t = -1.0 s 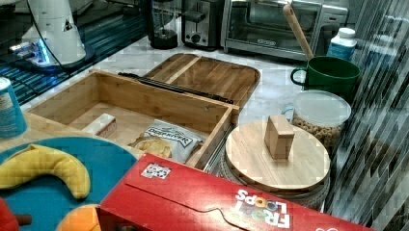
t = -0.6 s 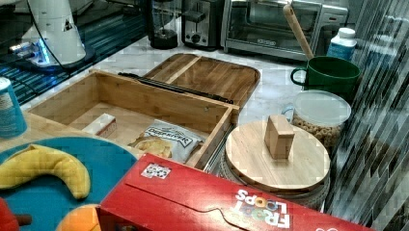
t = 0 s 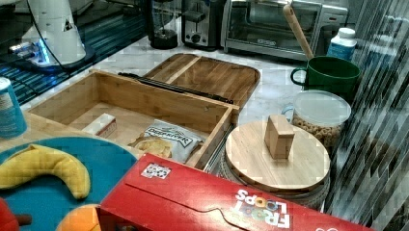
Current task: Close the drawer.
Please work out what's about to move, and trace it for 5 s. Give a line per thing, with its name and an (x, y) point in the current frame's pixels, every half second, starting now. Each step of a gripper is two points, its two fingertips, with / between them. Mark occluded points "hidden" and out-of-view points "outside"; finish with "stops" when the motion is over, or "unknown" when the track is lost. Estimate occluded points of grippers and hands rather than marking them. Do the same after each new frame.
wooden drawer with black handle: (135, 121) (135, 121) (135, 121) (135, 121) (135, 121) (130, 125) (121, 132) (107, 144) (93, 156) (67, 176) (66, 176)
bag of chips: (164, 145) (164, 145) (164, 145) (164, 145) (164, 145) (159, 149) (157, 151) hidden hidden hidden hidden
small white and red box: (98, 129) (98, 129) (98, 129) (98, 129) (98, 129) (93, 132) (90, 135) hidden hidden hidden hidden
black robot gripper: outside outside outside (209, 64)/(211, 63) (193, 84)/(195, 82) (177, 92)/(180, 91) (166, 102)/(169, 100) (162, 113)/(164, 111) (157, 124)/(160, 123) (142, 151)/(145, 149) (142, 152)/(144, 149)

